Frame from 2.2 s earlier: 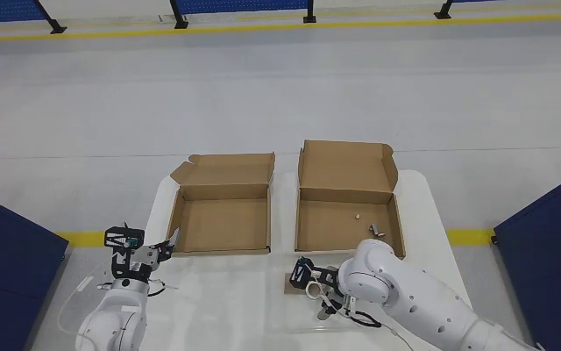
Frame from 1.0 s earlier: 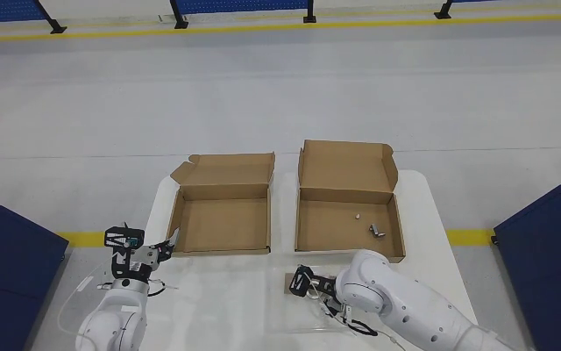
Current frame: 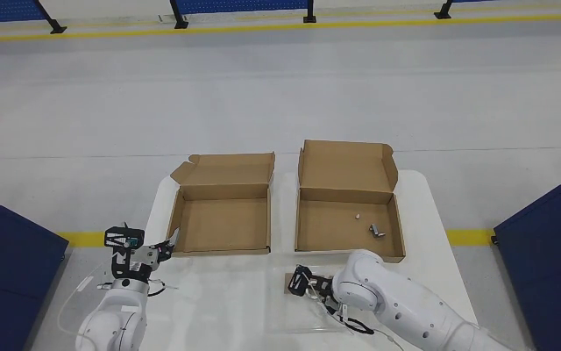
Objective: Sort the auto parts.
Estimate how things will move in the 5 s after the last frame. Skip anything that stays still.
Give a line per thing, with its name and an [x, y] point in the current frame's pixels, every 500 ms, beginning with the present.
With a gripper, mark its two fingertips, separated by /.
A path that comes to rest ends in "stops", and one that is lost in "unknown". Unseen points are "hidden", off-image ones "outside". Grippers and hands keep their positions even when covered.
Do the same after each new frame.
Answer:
small metal bolt: hidden hidden hidden [323, 297] [322, 295] [335, 281] [355, 270] [372, 261] [384, 246] [395, 227] [422, 203]
robot's right gripper: [324, 305]/[327, 299] [328, 298]/[328, 297] [331, 299]/[331, 298] [329, 295]/[329, 294] [323, 297]/[324, 296] [331, 284]/[330, 284] [370, 268]/[369, 268] [375, 266]/[374, 266] [387, 249]/[385, 250] [397, 222]/[395, 224] [422, 193]/[420, 194]

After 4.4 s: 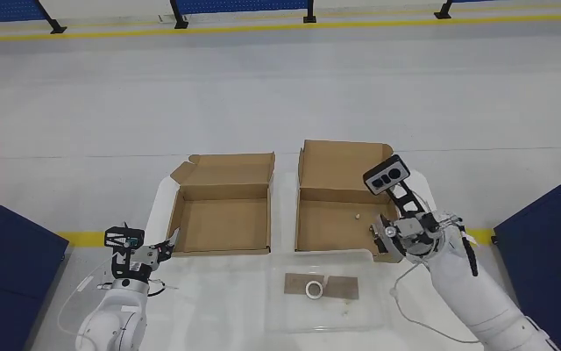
small metal bolt: [390, 232] [416, 208] [443, 183] [445, 189] [447, 194] [449, 199] [418, 210] [417, 214] [402, 219] [412, 218] [406, 213]
robot's right gripper: [394, 232]/[392, 233] [414, 197]/[412, 198] [445, 185]/[443, 186] [446, 184]/[444, 186] [416, 207]/[414, 208] [450, 200]/[448, 201] [422, 211]/[420, 212] [421, 215]/[419, 216] [406, 220]/[404, 221] [416, 218]/[414, 219] [410, 214]/[408, 215]

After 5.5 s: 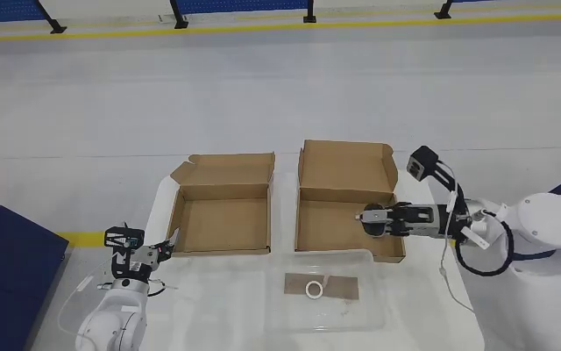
small metal bolt: [360, 218] [358, 222] hidden hidden hidden hidden hidden hidden hidden [343, 216] [343, 216]
robot's right gripper: [359, 217]/[359, 218] [358, 222]/[358, 222] [350, 203]/[351, 203] [338, 214]/[339, 214] [342, 217]/[343, 217] [344, 215]/[345, 216] [343, 217]/[344, 217] [342, 216]/[344, 217] [331, 206]/[348, 212] [314, 193]/[351, 209] [349, 208]/[364, 224]

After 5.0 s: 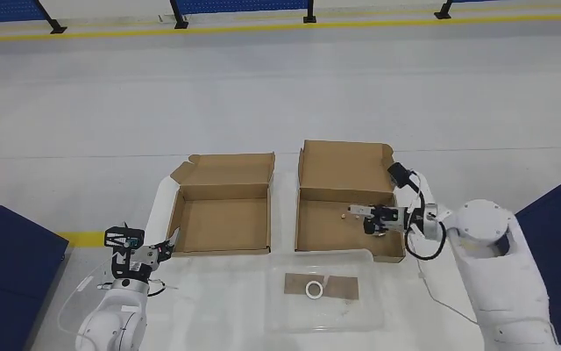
robot's left gripper: [128, 222]/[183, 228] [128, 222]/[183, 228] [128, 222]/[183, 228] [156, 214]/[210, 234] [179, 211]/[229, 239] [202, 220]/[246, 256] [255, 238]/[285, 291] [274, 246]/[295, 304] [299, 254]/[309, 315] [313, 267]/[319, 326] [313, 267]/[319, 324]
robot's right gripper: [349, 208]/[364, 224] [386, 233]/[379, 243] stops

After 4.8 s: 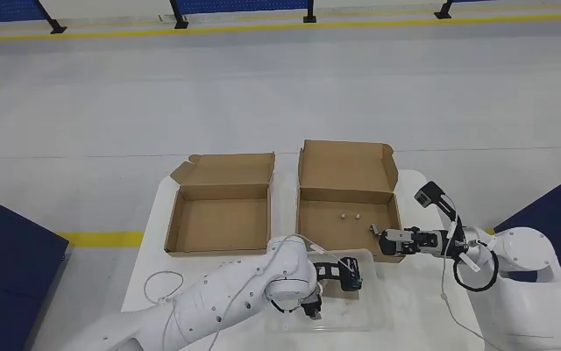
white plastic ring: [314, 290] hidden hidden hidden hidden hidden hidden hidden hidden [323, 280] [316, 278]
robot's left gripper: [313, 265]/[319, 323] [313, 268]/[317, 313] [313, 279]/[315, 300] [313, 278]/[315, 294] [310, 276]/[313, 293] [310, 275]/[313, 291] [310, 277]/[313, 291] [313, 282]/[313, 283] [319, 277]/[319, 279] [325, 272]/[325, 273] [314, 269]/[314, 271]

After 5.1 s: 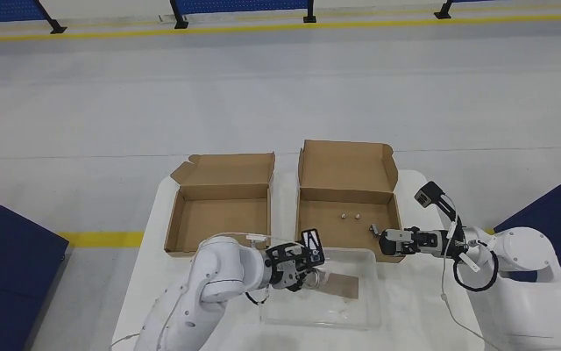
white plastic ring: [315, 278] [308, 261] [301, 240] [292, 237] [290, 241] [287, 246] [268, 245] [256, 230] [277, 232] [271, 231] [266, 231]
robot's left gripper: [314, 269]/[314, 271] [311, 250]/[312, 252] [305, 229]/[305, 230] [298, 223]/[298, 225] [305, 223]/[305, 226] [286, 225]/[286, 228] [281, 227]/[281, 230] [249, 205]/[248, 208] [279, 213]/[279, 216] [287, 214]/[287, 217] [268, 206]/[268, 209]

